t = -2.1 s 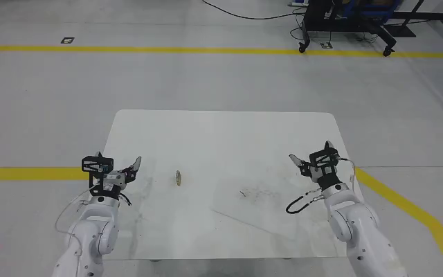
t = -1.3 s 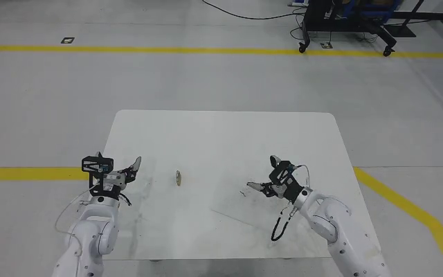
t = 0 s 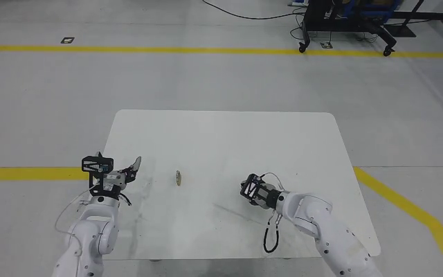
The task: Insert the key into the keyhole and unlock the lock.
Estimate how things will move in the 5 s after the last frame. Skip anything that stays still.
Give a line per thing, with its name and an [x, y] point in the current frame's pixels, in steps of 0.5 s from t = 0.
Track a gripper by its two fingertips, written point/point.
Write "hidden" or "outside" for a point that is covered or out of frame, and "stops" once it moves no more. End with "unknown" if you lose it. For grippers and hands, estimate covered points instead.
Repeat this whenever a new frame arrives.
small silver key: hidden [247, 179] [242, 178] [245, 175] [244, 172] [250, 169] [248, 170] [243, 173] [238, 169] [235, 159] [233, 157]
robot's left gripper: [99, 154]/[144, 159] [99, 154]/[144, 159] [134, 139]/[176, 159] [184, 137]/[213, 167] [201, 140]/[224, 172] [196, 133]/[221, 161] [177, 121]/[210, 147] [181, 124]/[206, 149] [205, 136]/[201, 152] [220, 147]/[215, 160] [229, 154]/[226, 165]
robot's right gripper: [242, 186]/[242, 186] [246, 178]/[246, 178] [240, 177]/[240, 177] [244, 174]/[245, 174] [244, 171]/[244, 170] [248, 168]/[248, 167] [250, 167]/[250, 167] [247, 167]/[247, 166] [243, 161]/[243, 161] [240, 150]/[240, 150] [237, 151]/[237, 151]

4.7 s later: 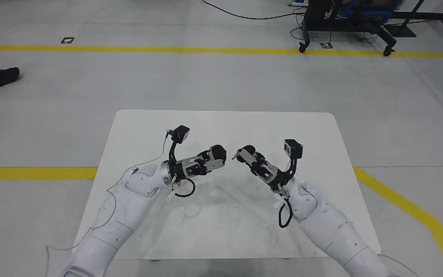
small silver key: [235, 157] [233, 157] [232, 155] [231, 153] [229, 152] [228, 153] [228, 159] [229, 162] [230, 164] [247, 159] [252, 156]
robot's left gripper: [224, 152]/[220, 165] [231, 155]/[229, 162] [232, 157]/[232, 160] [228, 153]/[228, 154] [224, 151]/[224, 151] [223, 151]/[223, 151] [222, 157]/[222, 158] [224, 161]/[224, 162] [225, 162]/[225, 162] [223, 155]/[223, 166] [219, 153]/[218, 171]
robot's right gripper: [239, 150]/[239, 149] [236, 152]/[236, 152] [235, 150]/[235, 150] [236, 149]/[236, 149] [233, 153]/[233, 152] [237, 160]/[237, 146] [234, 173]/[237, 154] [232, 166]/[233, 161] [231, 166]/[231, 165] [244, 163]/[244, 163] [254, 158]/[254, 158]

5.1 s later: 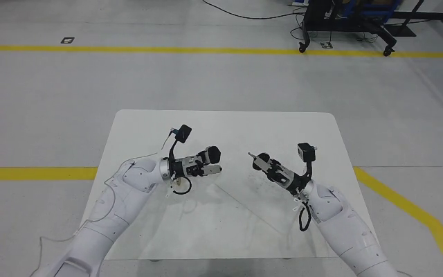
small silver key: [253, 156] [253, 156] [253, 156] [253, 156] [253, 156] [253, 156] [253, 156] [253, 156] [244, 155] stops
brass padlock: [179, 178] [179, 178] [179, 178] [179, 178] [179, 178] [180, 178] [180, 178] [192, 158] [201, 150] [207, 148] [214, 146]
robot's left gripper: [219, 153]/[218, 171] [219, 153]/[218, 171] [211, 142]/[212, 162] [160, 155]/[187, 183] [167, 165]/[192, 189] [172, 170]/[188, 184] [180, 174]/[180, 175] [196, 150]/[196, 150] [203, 147]/[203, 147] [209, 144]/[209, 144] [219, 140]/[219, 140]
robot's right gripper: [254, 158]/[254, 158] [254, 158]/[254, 158] [254, 158]/[254, 158] [254, 158]/[254, 158] [254, 158]/[254, 158] [254, 158]/[254, 158] [254, 158]/[254, 158] [254, 158]/[254, 158] [248, 156]/[248, 156] [241, 157]/[241, 157] [244, 155]/[244, 155]

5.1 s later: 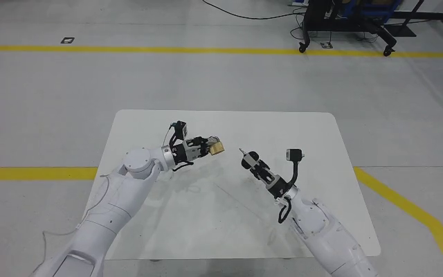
small silver key: [243, 152] [234, 163] [233, 164] [229, 166] [229, 163] [229, 162] [228, 160] [227, 158] stops
brass padlock: [215, 146] [218, 149] [220, 148] [222, 151] [223, 152] [223, 152] [223, 151] [222, 150] stops
robot's left gripper: [219, 140]/[219, 140] [221, 142]/[221, 141] [223, 144]/[223, 144] [225, 146]/[225, 145] [225, 146]/[225, 146] [225, 146]/[225, 146] [226, 146]/[226, 146] [227, 147]/[227, 147] [223, 143]/[223, 143] [224, 138]/[224, 138] [228, 142]/[228, 142]
robot's right gripper: [244, 155]/[244, 155] [235, 163]/[235, 163] [236, 165]/[236, 165] [228, 170]/[228, 170] [229, 165]/[229, 165] [230, 163]/[230, 163] [230, 160]/[230, 160] [227, 159]/[227, 159] [225, 155]/[233, 169] [234, 154]/[222, 178] [227, 155]/[221, 166]

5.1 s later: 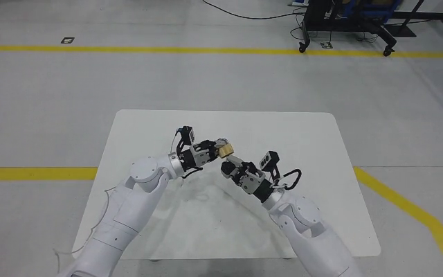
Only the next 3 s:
small silver key: [228, 157] [229, 157] [230, 163] [232, 169] [236, 175] [249, 180] [251, 181]
brass padlock: [224, 148] [225, 149] [228, 153] [230, 159] [235, 165] [245, 172] [247, 174]
robot's left gripper: [228, 142]/[228, 142] [229, 143]/[229, 143] [229, 143]/[229, 143] [227, 139]/[227, 139] [241, 160]/[241, 160] [241, 167]/[249, 168] [219, 137]/[249, 143]
robot's right gripper: [228, 154]/[222, 164] [227, 158]/[227, 158] [235, 154]/[235, 155] [250, 143]/[232, 165] [325, 134]/[279, 155] stops

